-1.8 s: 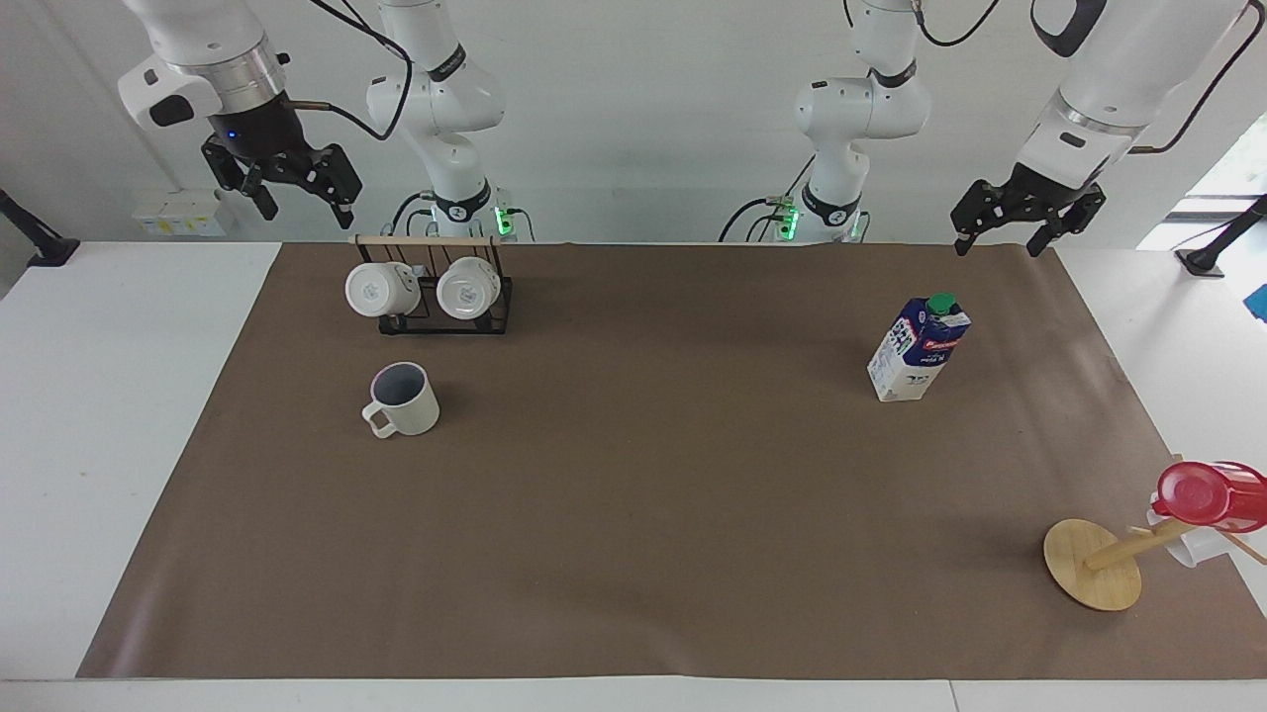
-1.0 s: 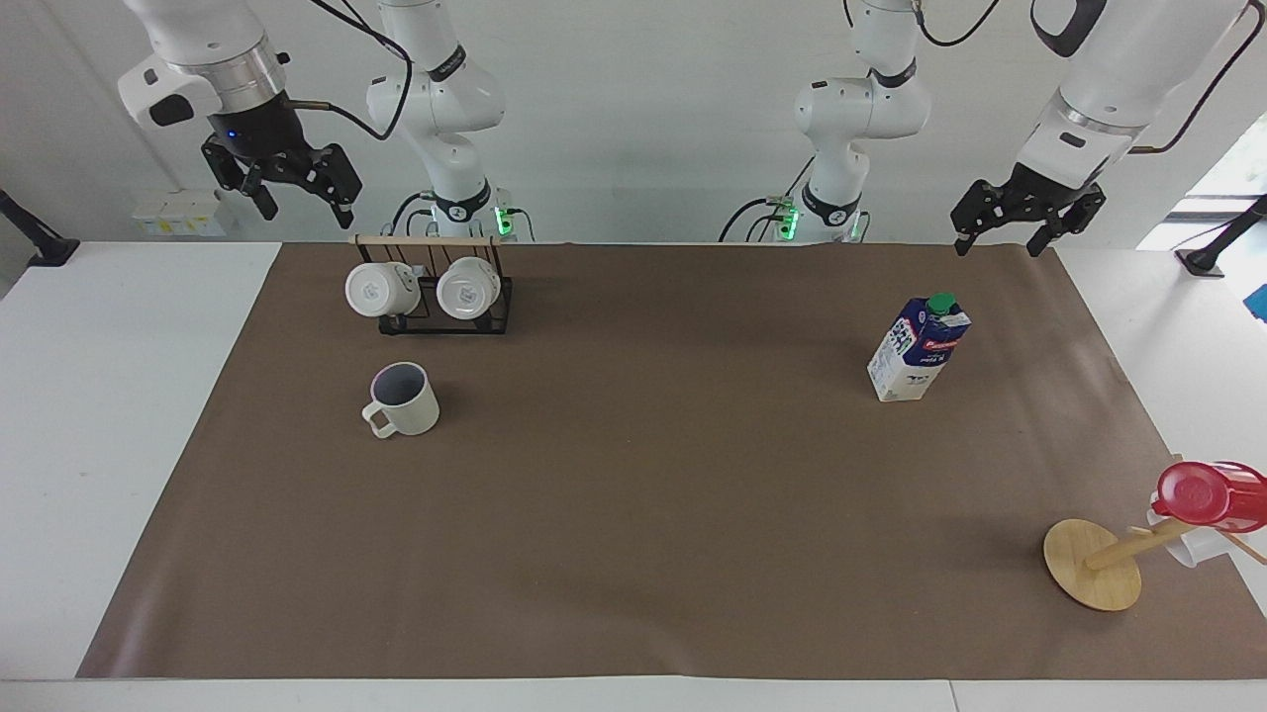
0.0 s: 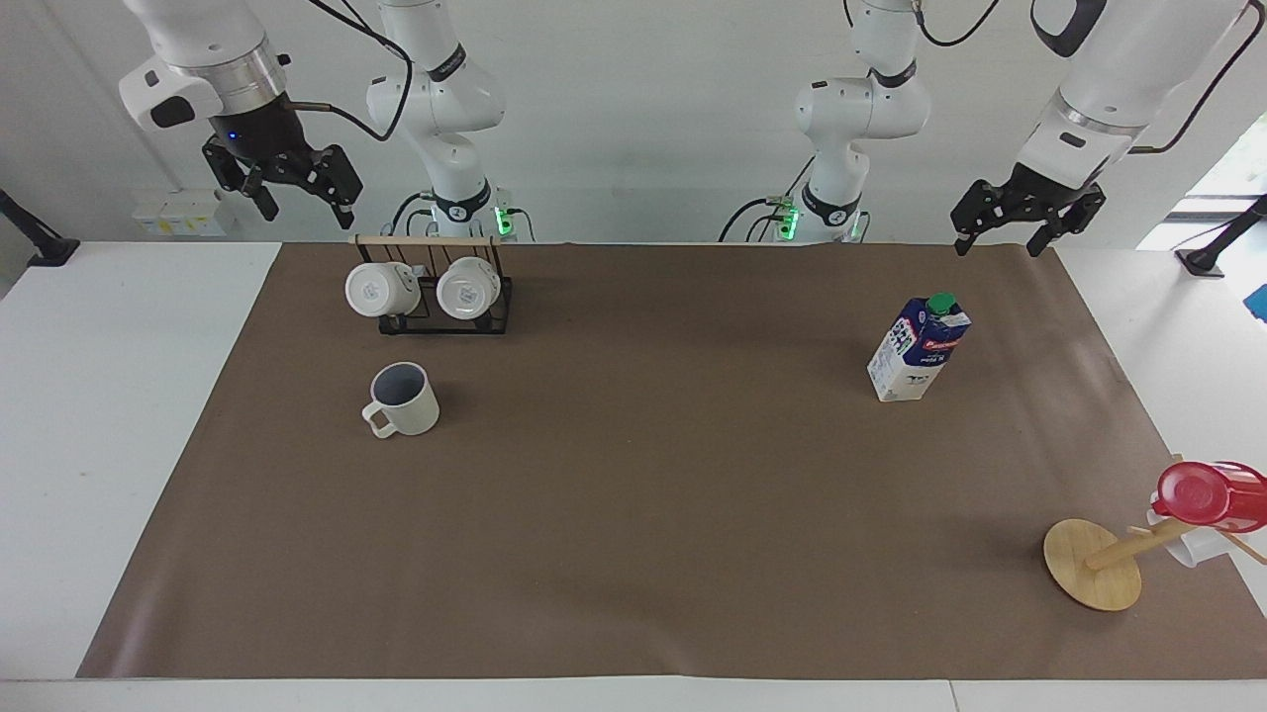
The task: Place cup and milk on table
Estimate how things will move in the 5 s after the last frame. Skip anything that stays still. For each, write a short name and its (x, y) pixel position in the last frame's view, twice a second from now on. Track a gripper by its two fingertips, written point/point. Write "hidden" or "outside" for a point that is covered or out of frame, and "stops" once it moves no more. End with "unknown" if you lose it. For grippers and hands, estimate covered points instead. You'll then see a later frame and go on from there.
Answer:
white mug with dark interior: (402, 400) (402, 400) (402, 400) (402, 400) (402, 400) (402, 400) (402, 400) (396, 407) (410, 409) (467, 399) (509, 392)
robot's right gripper: (274, 215)/(345, 224) (276, 216)/(346, 225) (283, 228)/(353, 235) (337, 301)/(400, 308) (383, 366)/(439, 373) (392, 387)/(444, 395) (401, 397)/(441, 404) (419, 406)/(421, 407) (418, 415)/(420, 415) (494, 401)/(496, 401) (587, 392)/(589, 392)

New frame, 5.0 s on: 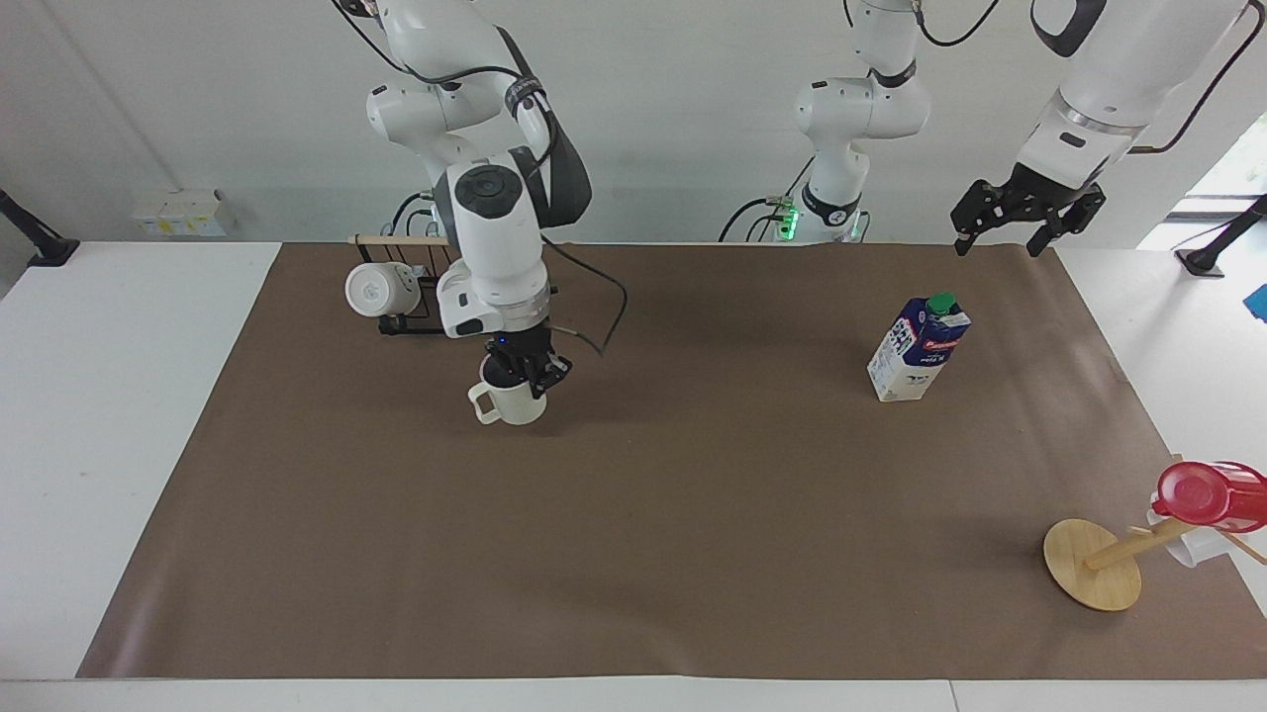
white mug with dark interior: (509, 392) (612, 396) (610, 396) (616, 396) (623, 399) stops
blue and white milk carton: (917, 348) (917, 348) (917, 348) (917, 348) (917, 348) (917, 348) (917, 348) (915, 348) (907, 347) (896, 345) (787, 338)
robot's left gripper: (965, 250)/(1032, 250) (965, 250)/(1032, 250) (965, 250)/(1032, 250) (963, 250)/(1031, 250) (954, 272)/(1019, 272) (932, 309)/(992, 309) (909, 325)/(965, 326) (914, 327)/(954, 327) (921, 328)/(945, 328) (846, 307)/(871, 306) (778, 310)/(803, 308)
robot's right gripper: (594, 392)/(596, 393) (636, 403)/(638, 404) (642, 401)/(645, 402) (644, 403)/(646, 404) (648, 407)/(650, 408) (637, 401)/(663, 413) (619, 381)/(672, 398) (535, 360)/(595, 374) (439, 336)/(503, 347) (345, 293)/(410, 304) (286, 263)/(352, 274)

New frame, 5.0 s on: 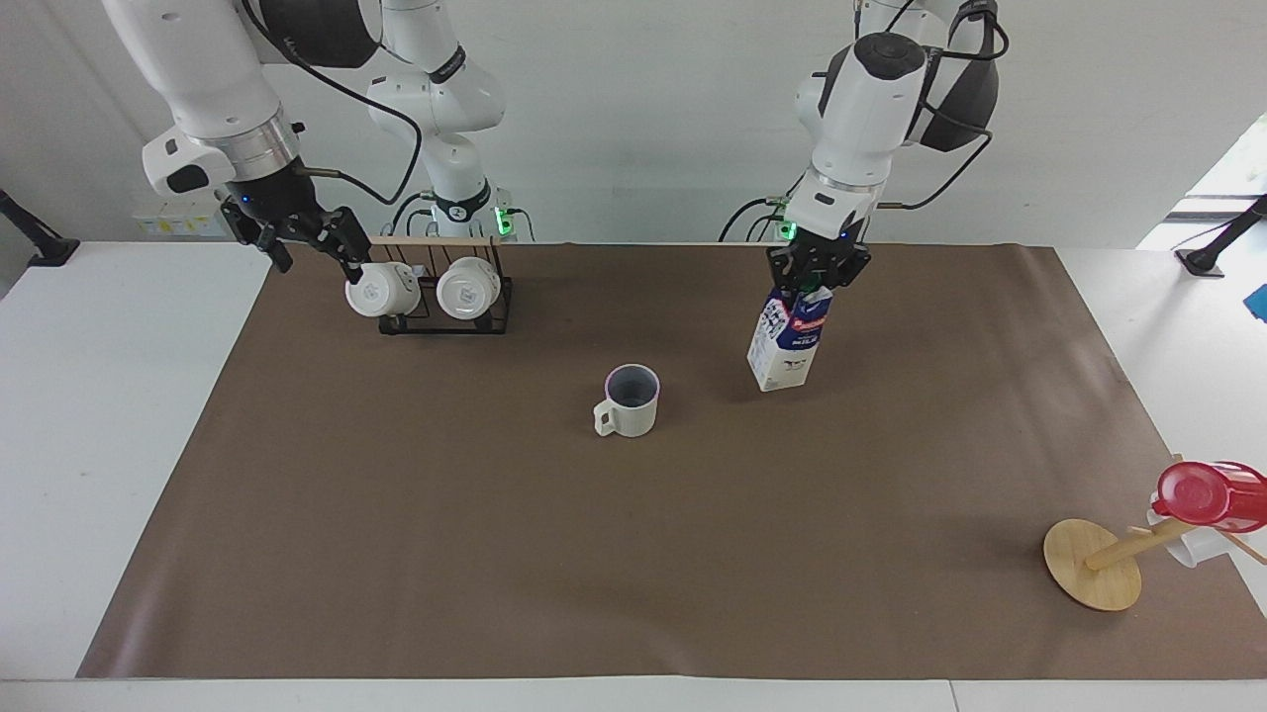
blue and white milk carton: (790, 336) (738, 364) (717, 381) stops
robot's left gripper: (785, 308)/(809, 306) (714, 354)/(739, 352) (708, 359)/(733, 358) (712, 361)/(737, 359) (702, 359)/(750, 355) (715, 342)/(774, 336) (801, 311)/(865, 304) (910, 286)/(978, 283) (953, 281)/(1022, 278) (959, 277)/(1028, 275) (955, 260)/(1024, 258)
robot's right gripper: (287, 266)/(353, 277) (270, 214)/(340, 224) stops

